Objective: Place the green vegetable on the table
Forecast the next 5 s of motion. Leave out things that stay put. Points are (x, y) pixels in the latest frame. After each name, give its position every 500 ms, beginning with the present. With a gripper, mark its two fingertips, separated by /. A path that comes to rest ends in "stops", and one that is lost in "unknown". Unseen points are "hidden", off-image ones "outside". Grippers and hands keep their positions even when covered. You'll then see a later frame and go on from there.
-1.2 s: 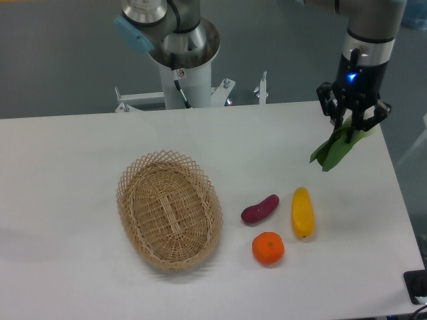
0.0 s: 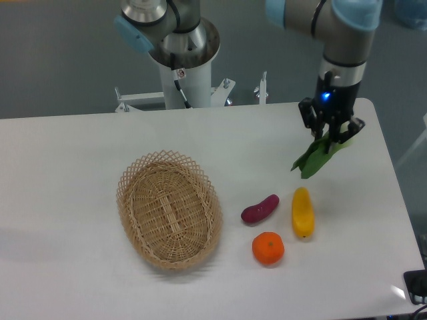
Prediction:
green bok choy: (320, 153) (292, 159) (277, 163) (272, 167) stops
gripper: (330, 150)/(317, 145) (299, 157)/(291, 149) (280, 160)/(273, 151) (289, 166)/(269, 142) (303, 163)/(281, 139) (349, 151)/(317, 129) (391, 120)/(352, 99) (421, 89)/(381, 69) (423, 81)/(387, 60) (414, 91)/(378, 69) (412, 93)/(376, 71)

